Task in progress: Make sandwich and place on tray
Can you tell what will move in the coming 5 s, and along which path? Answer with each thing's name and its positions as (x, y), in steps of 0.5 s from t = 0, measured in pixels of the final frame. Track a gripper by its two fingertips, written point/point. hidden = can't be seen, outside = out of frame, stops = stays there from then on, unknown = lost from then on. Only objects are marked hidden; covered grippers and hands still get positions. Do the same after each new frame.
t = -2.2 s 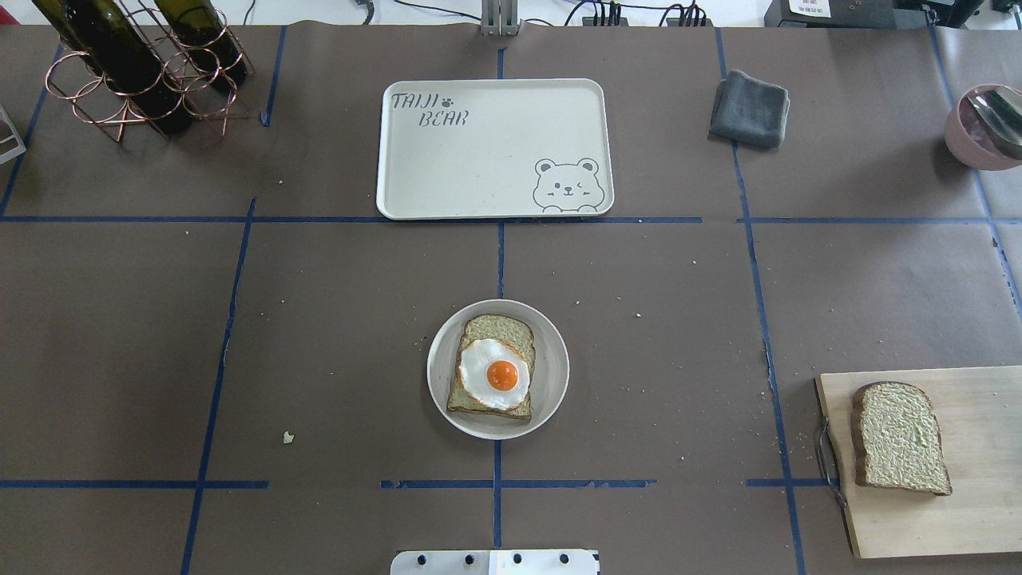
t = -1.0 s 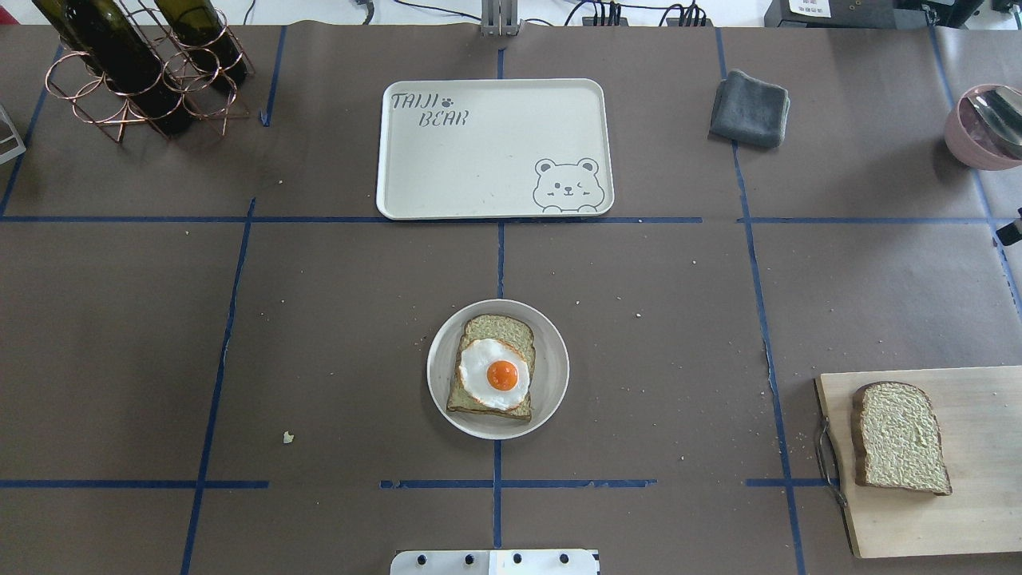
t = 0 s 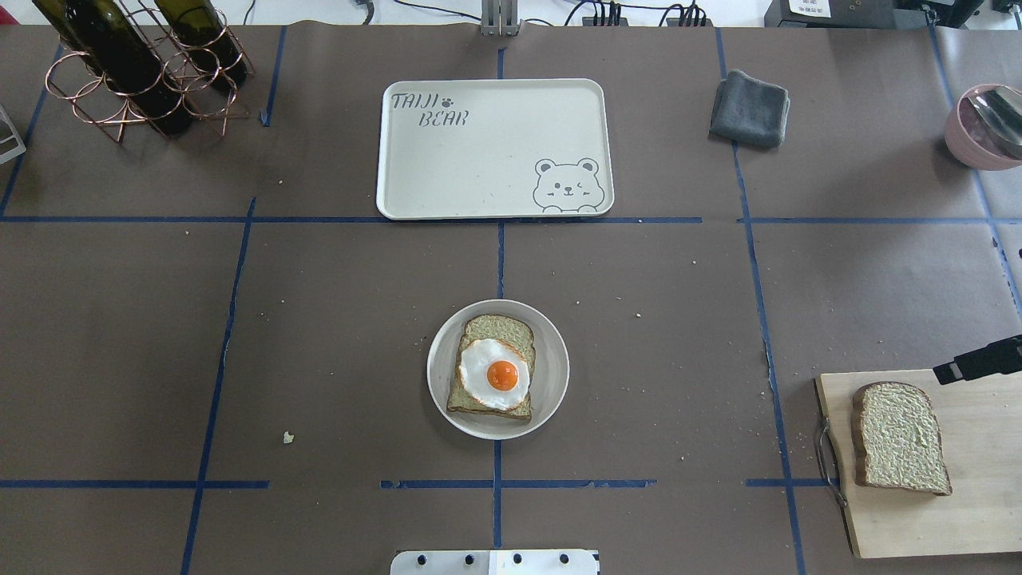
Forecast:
plain bread slice: (901, 438) (901, 438) (901, 438) (901, 438) (901, 438) (901, 438) (888, 436) (851, 428) (750, 389) (603, 354) (513, 346)
robot's right gripper: (941, 374)/(990, 362) (942, 417)/(993, 409) (916, 418)/(964, 429) (911, 424)/(953, 435) (913, 433)/(954, 443) (918, 438)/(944, 444) (921, 439)/(929, 440) (890, 429)/(893, 429) (792, 390)/(793, 391) (632, 343)/(633, 344) (536, 350)/(537, 351)

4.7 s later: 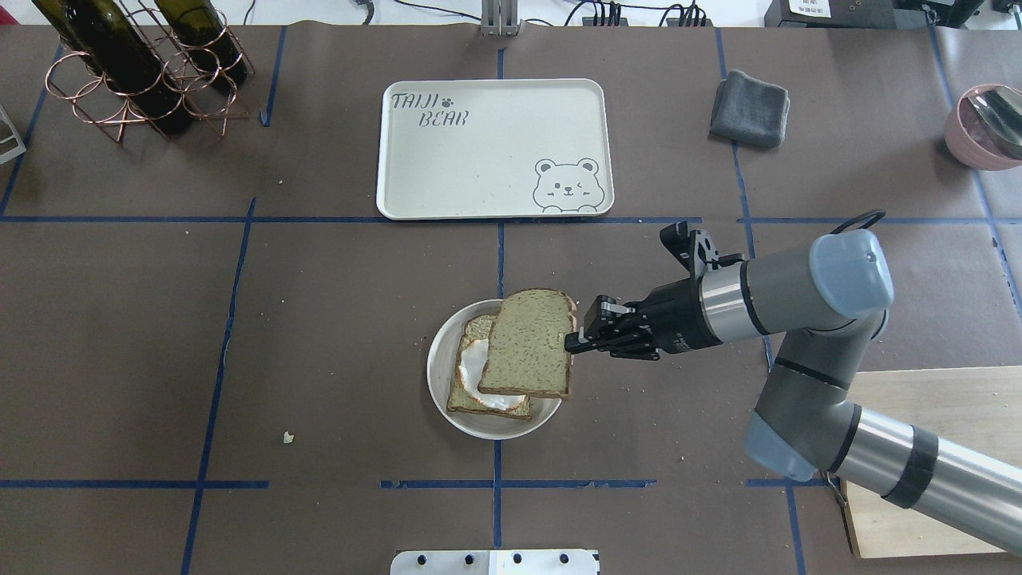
plain bread slice: (529, 343) (497, 349) (487, 359) stops
robot's left gripper: outside outside outside outside outside (34, 182)/(81, 191) (223, 239)/(273, 234) (332, 294)/(386, 290) (390, 352)/(438, 349) (418, 367)/(441, 366) (425, 370)/(444, 370)
robot's right gripper: (568, 345)/(569, 346) (530, 351)/(531, 351) (525, 362)/(527, 363) (526, 367)/(528, 368) (535, 346)/(570, 368) (619, 251)/(661, 285) (668, 224)/(717, 248) (729, 236)/(787, 241) (778, 249)/(837, 248) (784, 255)/(842, 253) (785, 257)/(843, 255)

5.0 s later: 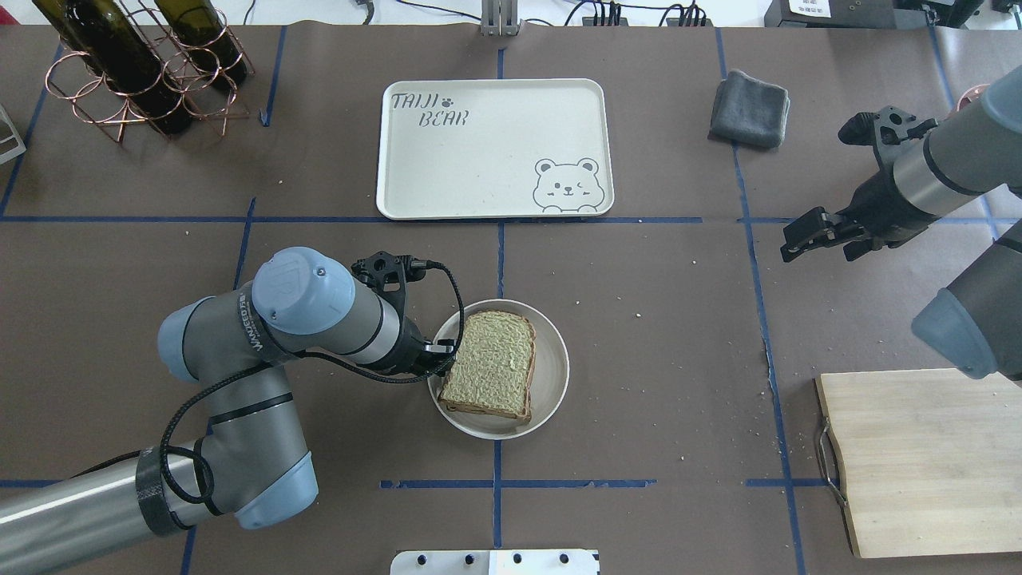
plain bread slice: (489, 364) (489, 364) (493, 364) (507, 320) (503, 232) (496, 146) (492, 127) stops
round white plate: (498, 369) (498, 369) (501, 369) (511, 328) (506, 243) (497, 160) (492, 139) stops
bread slice with egg topping: (492, 369) (492, 369) (495, 369) (508, 330) (506, 247) (501, 165) (495, 146) stops
robot's left gripper: (425, 371)/(444, 370) (427, 371)/(443, 371) (435, 371)/(442, 371) (449, 344)/(452, 343) (450, 287)/(452, 284) (456, 200)/(458, 197) (456, 181)/(458, 178) (452, 182)/(456, 177) (414, 193)/(423, 184) (291, 222)/(304, 217) (69, 201)/(84, 204)
robot's right gripper: (785, 257)/(843, 255) (786, 258)/(845, 257) (790, 261)/(849, 260) (792, 263)/(850, 261) (793, 264)/(852, 262) (794, 263)/(853, 261) (794, 263)/(852, 261) (796, 265)/(855, 263) (796, 265)/(855, 263) (835, 244)/(895, 243) (958, 215)/(1020, 206)

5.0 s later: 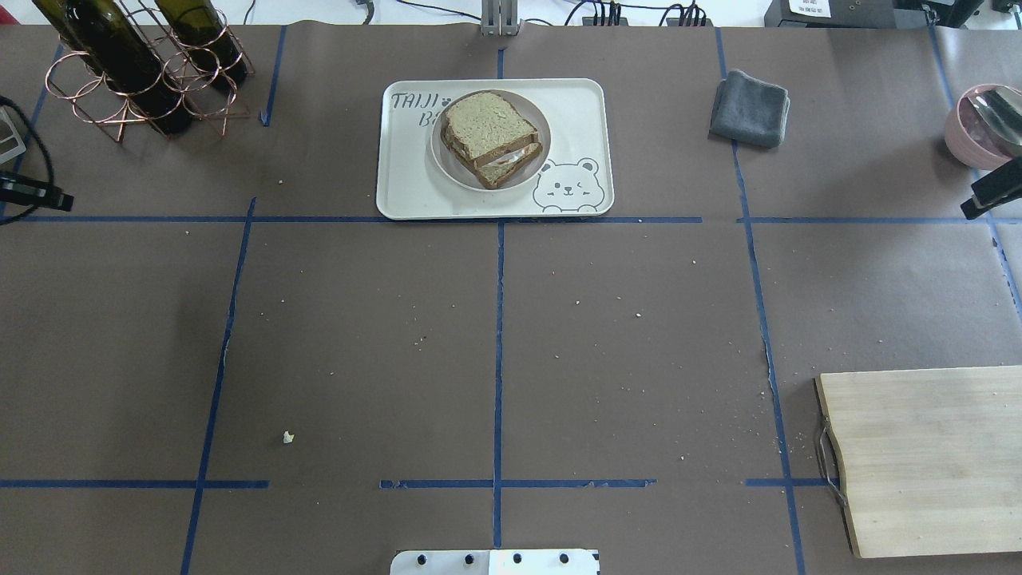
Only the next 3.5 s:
robot's left gripper: (54, 200)/(69, 203) outside outside outside outside outside outside outside
robot's right gripper: (966, 214)/outside outside outside outside outside outside outside outside

